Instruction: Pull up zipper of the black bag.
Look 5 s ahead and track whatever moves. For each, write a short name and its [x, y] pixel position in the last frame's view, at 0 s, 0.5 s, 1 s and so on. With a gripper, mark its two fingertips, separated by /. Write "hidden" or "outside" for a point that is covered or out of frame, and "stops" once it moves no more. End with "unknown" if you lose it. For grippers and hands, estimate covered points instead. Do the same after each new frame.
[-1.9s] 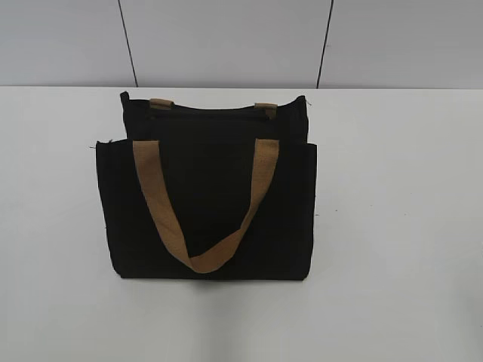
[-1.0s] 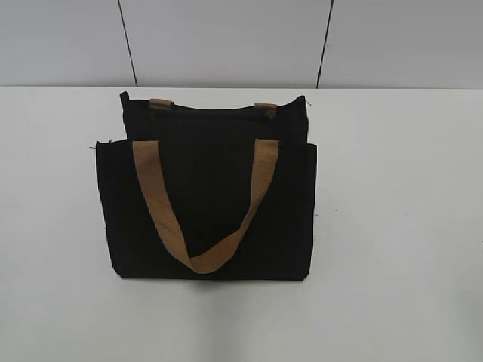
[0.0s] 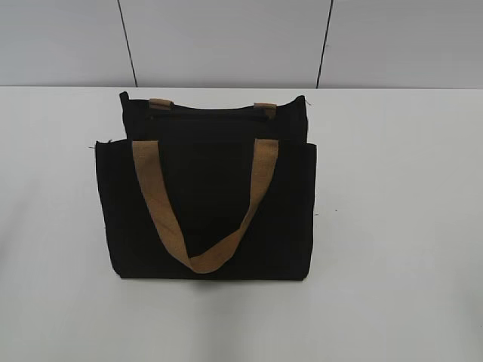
robot's left gripper: outside outside/[16, 161] [107, 204]/[118, 220] [146, 196]/[147, 200] [120, 158]/[120, 159] [78, 105]/[79, 106] [69, 90]/[70, 91] [74, 67]/[75, 68] [74, 64]/[75, 65] [74, 47]/[75, 48] [81, 44]/[82, 44]
robot's right gripper: outside outside outside outside outside outside outside outside [357, 137]/[395, 115] [135, 107]/[169, 96] [98, 120]/[131, 111]

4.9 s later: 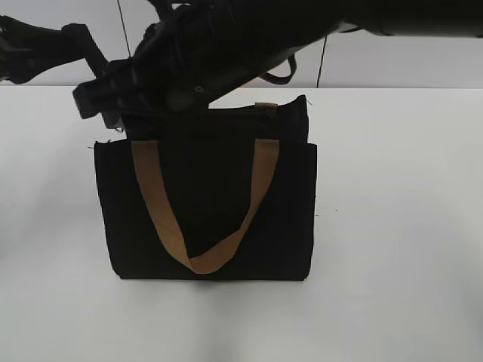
robot's left gripper: [79, 43]/[81, 43] [84, 43]/[85, 43] [85, 45]/[86, 46] [77, 90]/[79, 91] [62, 89]/[63, 89] [42, 121]/[43, 121] [41, 122]/[42, 122] [49, 126]/[50, 126] [47, 126]/[48, 126] [32, 122]/[43, 124] [40, 114]/[75, 122]
robot's right gripper: [104, 119]/[137, 109] [96, 128]/[113, 123] [105, 122]/[105, 122] [123, 117]/[123, 117] [142, 85]/[142, 85] [152, 118]/[152, 118] [216, 131]/[216, 131] [275, 119]/[275, 119] [326, 122]/[326, 122] [329, 131]/[344, 121] [303, 107]/[340, 79]

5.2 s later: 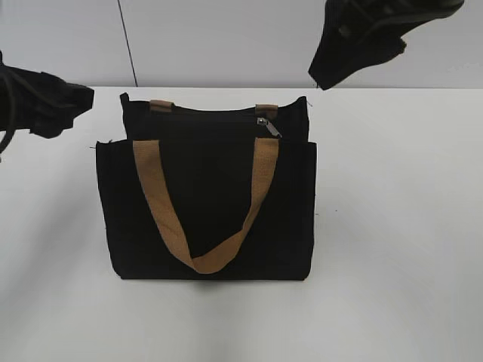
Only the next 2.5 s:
robot's left gripper: [49, 88]/[90, 101] outside/[45, 147] outside outside outside outside
robot's right gripper: [322, 83]/[361, 52] [363, 144]/[399, 107] outside outside outside [299, 220]/outside

